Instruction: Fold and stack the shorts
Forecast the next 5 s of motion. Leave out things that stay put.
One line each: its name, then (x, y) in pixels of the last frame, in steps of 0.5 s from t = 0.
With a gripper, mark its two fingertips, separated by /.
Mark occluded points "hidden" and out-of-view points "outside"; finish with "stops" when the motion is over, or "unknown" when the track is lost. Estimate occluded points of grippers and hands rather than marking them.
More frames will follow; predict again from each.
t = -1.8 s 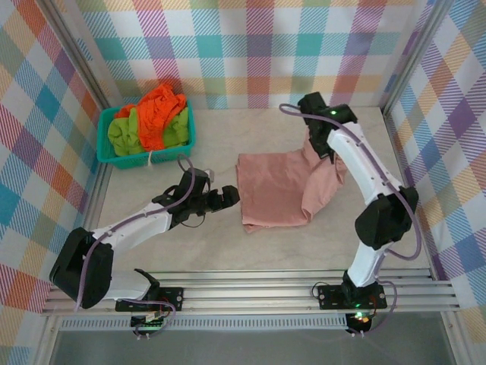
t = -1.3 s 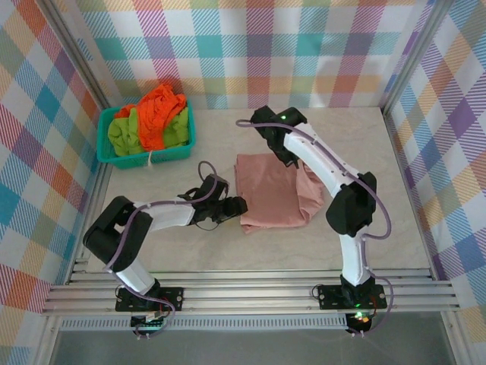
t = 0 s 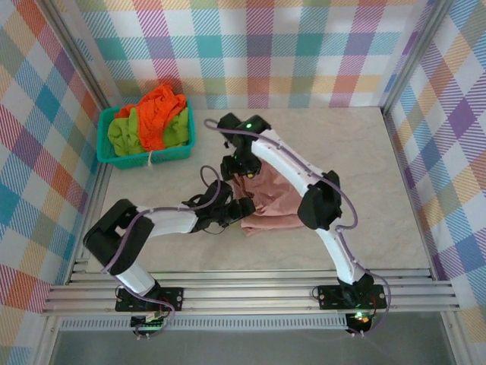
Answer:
robot's left gripper: (238, 216)/(253, 209) (223, 177)/(240, 166) (241, 176)/(255, 168) (233, 179)/(246, 172) (236, 178)/(244, 174) (239, 177)/(247, 174) (246, 179)/(247, 179) (234, 169)/(235, 169) (226, 159)/(243, 151) (250, 205)/(267, 197) (245, 208)/(261, 199)
robot's right gripper: (231, 178)/(247, 175) (257, 165)/(276, 171) (267, 187)/(283, 198) (271, 204)/(287, 215) (270, 204)/(286, 216) (269, 204)/(285, 215) (269, 204)/(285, 215) (269, 204)/(284, 215) (268, 195)/(284, 206) (286, 168)/(303, 182) (288, 179)/(306, 190)

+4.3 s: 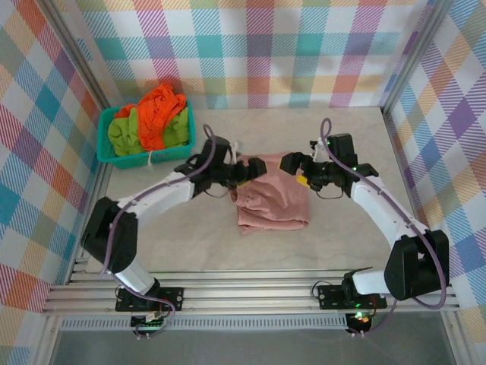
pink shorts: (271, 192) (271, 191) (270, 191) (277, 189) (289, 187) (312, 186) (351, 188) (360, 188) stops
robot's left gripper: (250, 179)/(266, 170) (247, 212)/(263, 203) (248, 186)/(266, 177) (243, 204)/(262, 196) (239, 200)/(259, 192) (216, 187)/(236, 178) (205, 190)/(225, 180) (173, 168)/(197, 156) (127, 126)/(152, 113) (143, 124)/(159, 117) (150, 120)/(154, 118)
robot's right gripper: (280, 167)/(296, 178) (286, 172)/(303, 185) (291, 179)/(309, 185) (290, 183)/(302, 186) (297, 186)/(298, 186) (351, 181)/(352, 180) (384, 181)/(387, 180) (364, 153)/(395, 153) (313, 163)/(339, 167) (310, 170)/(334, 175) (311, 172)/(336, 177)

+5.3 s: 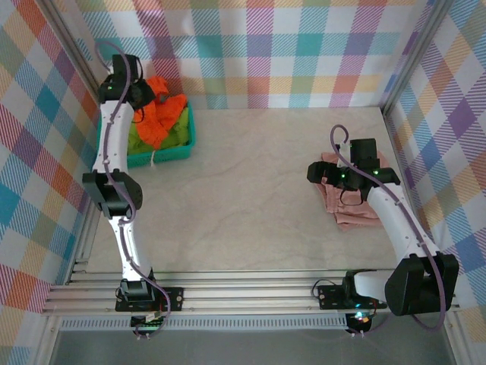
orange shorts: (153, 110) (150, 92) (183, 109) (220, 141) (226, 159) (230, 172) (230, 172) (231, 171) (233, 181) (233, 185) (236, 137)
robot's left gripper: (140, 99)/(142, 98) (132, 61)/(134, 60) (193, 43)/(194, 43) (255, 119)/(277, 121) (201, 148)/(229, 147) (143, 137)/(167, 126) (155, 127)/(171, 123) (168, 118)/(168, 118) (155, 139)/(155, 139) (160, 181)/(161, 181) (148, 118)/(148, 118)
robot's right gripper: (311, 173)/(336, 177) (310, 175)/(334, 179) (309, 171)/(332, 175) (310, 170)/(333, 175) (295, 175)/(316, 185) (281, 162)/(300, 171) (282, 167)/(300, 175) (280, 167)/(298, 174) (272, 166)/(288, 172) (269, 175)/(274, 176) (275, 103)/(277, 103)

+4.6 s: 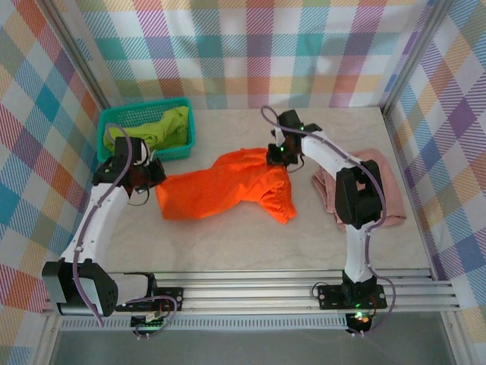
orange shorts: (233, 186) (237, 125) (236, 176) (237, 176) (238, 176) (237, 175) (236, 175) (235, 185) (239, 192) stops
robot's left gripper: (160, 175)/(160, 175) (146, 128)/(146, 128) (155, 207)/(171, 196) (158, 188)/(178, 176) (162, 197)/(182, 186) (162, 199)/(182, 188) (158, 197)/(179, 186) (159, 193)/(180, 182) (169, 189)/(190, 179) (187, 201)/(208, 194) (191, 222)/(212, 215)
robot's right gripper: (270, 163)/(273, 163) (280, 109)/(284, 108) (281, 175)/(297, 168) (272, 154)/(288, 157) (270, 170)/(284, 174) (270, 174)/(272, 174) (274, 158)/(274, 158) (278, 223)/(281, 221) (275, 231)/(291, 211) (269, 174)/(292, 179) (266, 167)/(288, 173)

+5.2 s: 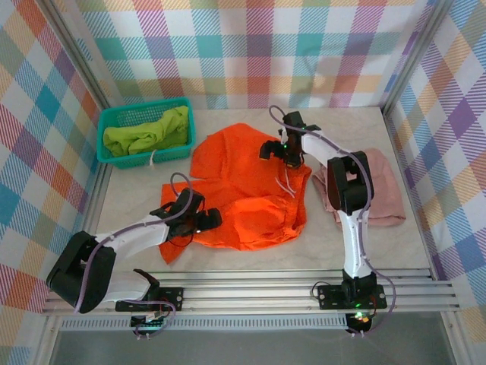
orange shorts: (238, 193) (249, 190) (252, 189) (252, 189) (252, 190) (256, 185) (259, 183) (259, 185) (259, 185) (259, 185) (252, 181)
robot's left gripper: (196, 225)/(217, 219) (230, 219)/(252, 215) (210, 200)/(235, 194) (203, 210)/(228, 205) (199, 211)/(224, 206) (188, 207)/(213, 200) (183, 206)/(209, 197) (197, 235)/(219, 227) (192, 240)/(213, 234) (188, 224)/(195, 220) (188, 215)/(188, 215)
robot's right gripper: (264, 158)/(285, 164) (273, 146)/(293, 153) (302, 138)/(322, 147) (303, 153)/(318, 162) (306, 160)/(307, 160) (306, 122)/(306, 122) (312, 121)/(327, 125) (293, 155)/(308, 162) (276, 172)/(292, 178) (274, 181)/(290, 188) (275, 185)/(291, 192)

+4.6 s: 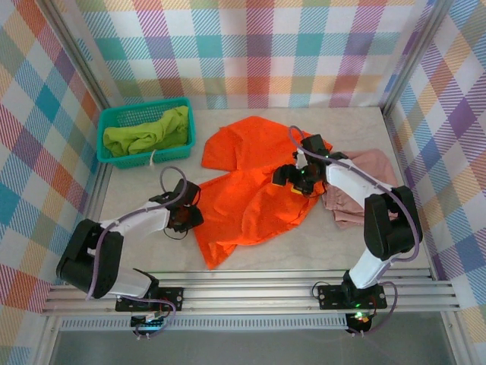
orange shorts: (259, 185) (250, 180) (245, 177) (245, 177) (245, 177) (245, 174) (244, 173) (243, 173) (242, 156) (233, 120) (226, 114)
robot's left gripper: (190, 223)/(197, 220) (183, 207)/(183, 207) (168, 210)/(181, 197) (173, 249)/(180, 233) (181, 252)/(186, 240) (182, 230)/(182, 230) (172, 212)/(172, 212) (172, 218)/(172, 218) (166, 197)/(166, 197) (133, 94)/(133, 94) (103, 63)/(104, 63)
robot's right gripper: (274, 183)/(290, 189) (275, 186)/(292, 193) (275, 191)/(291, 198) (275, 191)/(291, 198) (275, 191)/(291, 198) (277, 191)/(292, 198) (298, 189)/(310, 198) (298, 194)/(306, 200) (301, 172)/(302, 173) (310, 75)/(310, 76) (308, 69)/(309, 70)

